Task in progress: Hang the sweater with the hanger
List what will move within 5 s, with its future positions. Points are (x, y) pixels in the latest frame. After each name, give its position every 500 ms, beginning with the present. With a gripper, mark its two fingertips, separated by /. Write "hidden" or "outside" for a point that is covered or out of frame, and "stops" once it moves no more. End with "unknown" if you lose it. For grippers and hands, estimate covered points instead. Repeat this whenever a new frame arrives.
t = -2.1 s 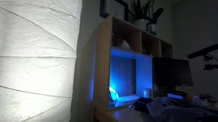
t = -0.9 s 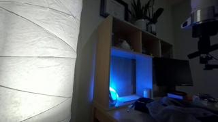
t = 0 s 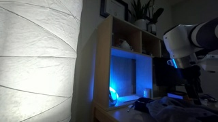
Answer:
gripper: (199, 92)/(198, 103) (200, 101)/(197, 112) (200, 102)/(196, 112) (192, 113)/(185, 121) (185, 117)/outside (175, 113)/(172, 115) (175, 102)/(175, 103) (184, 105)/(184, 106) (197, 113)/(198, 117) (199, 100)/(197, 107) (202, 90)/(198, 95)

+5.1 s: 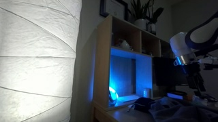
gripper: (202, 91)/(199, 96) (200, 112)/(198, 113) (195, 115)/(193, 117) (190, 100)/(187, 100) (189, 110)/(186, 110) (185, 112)/(181, 113) (180, 106)/(174, 105) (180, 115)/(174, 115) (178, 119)/(173, 119) (178, 107)/(177, 108) (186, 102)/(185, 102)

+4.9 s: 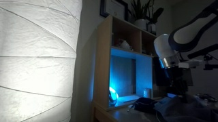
gripper: (185, 102)/(184, 102) (199, 105)/(198, 107) (215, 106)/(215, 108) (213, 100)/(212, 109) (208, 95)/(204, 108) (203, 110)/(198, 120) (197, 115)/outside (196, 118)/outside outside outside (194, 117)/(194, 120)

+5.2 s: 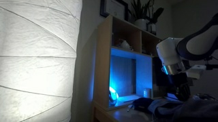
grey sweater: (187, 110) (190, 102) (190, 101) (189, 105) (185, 111) stops
clothes hanger with metal hook: (170, 113) (168, 110) (167, 109) (166, 110) (164, 113) stops
gripper: (189, 106)/(188, 108) (183, 92)/(182, 92) (183, 88)/(181, 88) (181, 85)/(178, 85) (178, 82)/(177, 82) (193, 95)/(182, 96) (195, 95)/(180, 97) (190, 95)/(174, 99) (183, 101)/(172, 107) (184, 108)/(180, 116) (183, 114)/outside

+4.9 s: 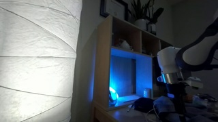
clothes hanger with metal hook: (164, 113) (164, 113) (164, 113) (164, 113) (164, 113) (164, 113) (164, 113) (164, 113) (164, 113) (162, 112) (157, 108)
gripper: (183, 113)/(183, 121) (181, 114)/outside (178, 114)/outside (180, 117)/outside (178, 121)/outside outside (165, 116)/outside (167, 116)/outside outside outside (157, 114)/(155, 116)

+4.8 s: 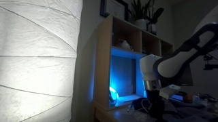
grey sweater: (183, 111) (181, 112) (180, 112) (175, 109) (170, 105) (168, 102) (170, 98) (177, 95) (181, 93) stops
clothes hanger with metal hook: (159, 110) (155, 104) (154, 101) (152, 93) (154, 84) (157, 78) (163, 71) (170, 68) (173, 66) (173, 66) (171, 66)
gripper: outside (154, 103)/(151, 104) (150, 100)/(147, 100) (145, 89)/(142, 88) (145, 79)/(143, 78) (148, 72)/(146, 70) (157, 66)/(155, 64) (166, 63)/(163, 60) (169, 62)/(167, 60) (170, 62)/(167, 60) (166, 61)/(164, 59)

